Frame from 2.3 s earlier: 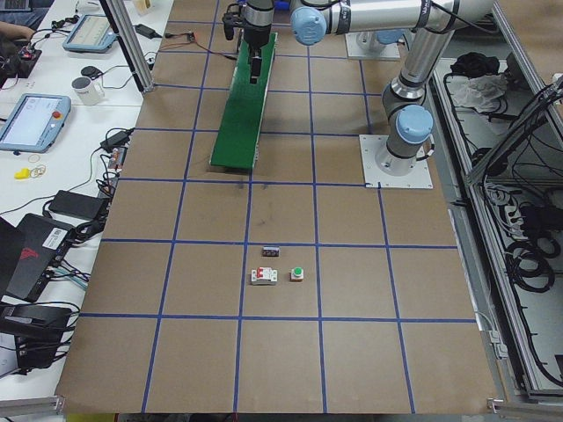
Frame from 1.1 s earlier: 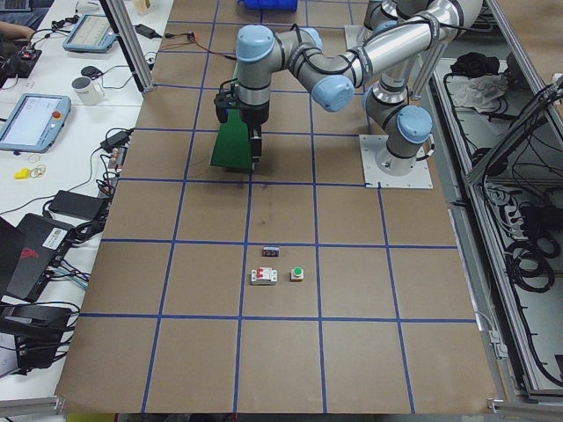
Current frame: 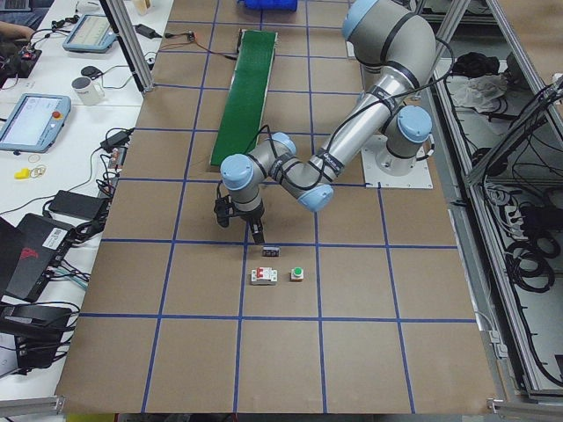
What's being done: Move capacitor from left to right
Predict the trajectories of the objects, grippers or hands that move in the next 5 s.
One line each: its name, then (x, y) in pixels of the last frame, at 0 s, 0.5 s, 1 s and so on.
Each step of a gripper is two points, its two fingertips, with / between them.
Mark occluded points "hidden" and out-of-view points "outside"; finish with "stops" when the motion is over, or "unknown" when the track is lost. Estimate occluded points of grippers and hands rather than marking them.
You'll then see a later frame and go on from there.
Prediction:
dark cylindrical capacitor: (271, 251) (271, 251) (271, 251) (271, 251) (271, 251) (271, 251) (271, 251) (271, 251) (271, 251) (269, 239) (267, 225)
robot's left gripper: (261, 241)/(256, 217) (268, 249)/(263, 226) (270, 253)/(267, 230) (270, 255)/(269, 231) (269, 259)/(270, 236) (269, 260)/(270, 237) (268, 261)/(269, 238) (266, 262)/(267, 241) (267, 261)/(268, 241) (266, 255)/(267, 243) (267, 238)/(268, 230)

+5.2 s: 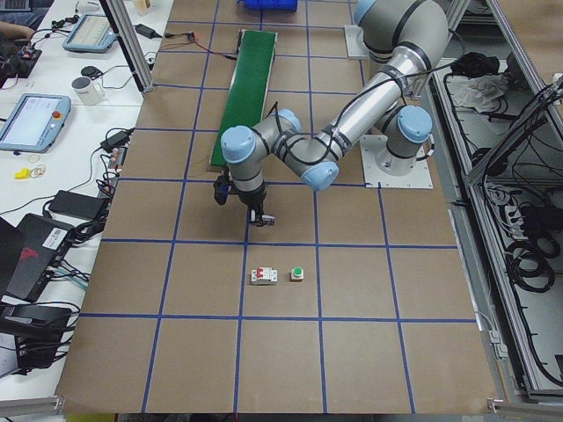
dark cylindrical capacitor: (266, 220) (251, 195) (237, 169) (227, 151) (231, 151) (234, 150) (237, 143) (239, 133) (241, 125) (243, 116) (244, 109)
robot's left gripper: (260, 225)/(261, 216) (231, 166)/(234, 159) (223, 151)/(225, 144) (221, 155)/(223, 148) (227, 158)/(227, 150) (232, 154)/(232, 147) (228, 143)/(230, 124) (236, 117)/(239, 99) (243, 107)/(245, 89) stops
robot's right gripper: outside outside outside outside outside outside outside (278, 5)/outside (260, 27)/(262, 14) (260, 40)/(261, 27) (261, 46)/(262, 37)

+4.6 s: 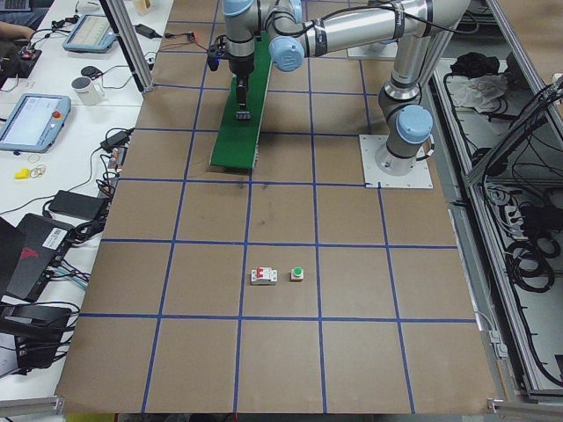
dark cylindrical capacitor: (243, 115) (245, 108) (246, 102) (248, 94) (249, 87) (250, 81) (252, 74) (253, 67) (254, 60) (256, 52) (257, 44)
robot's right gripper: (260, 41)/(261, 29) (261, 46)/(262, 37) (263, 46)/(263, 39) (262, 47)/(263, 40) (262, 49)/(263, 42) (262, 49)/(263, 42) (260, 49)/(261, 43) (259, 50)/(261, 43) (259, 56)/(260, 48) (260, 58)/(260, 49) (261, 54)/(261, 49)

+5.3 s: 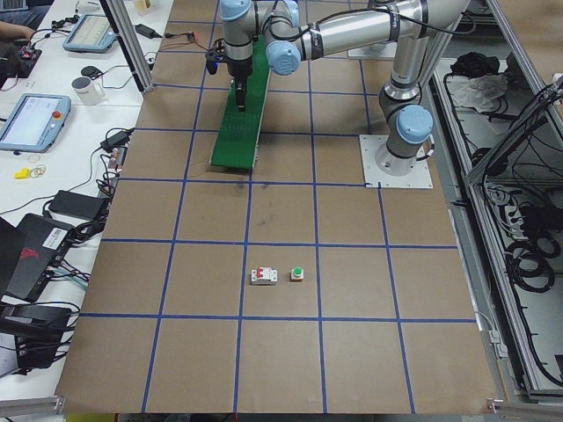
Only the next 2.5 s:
robot's right gripper: (256, 41)/(256, 37) outside outside outside outside outside

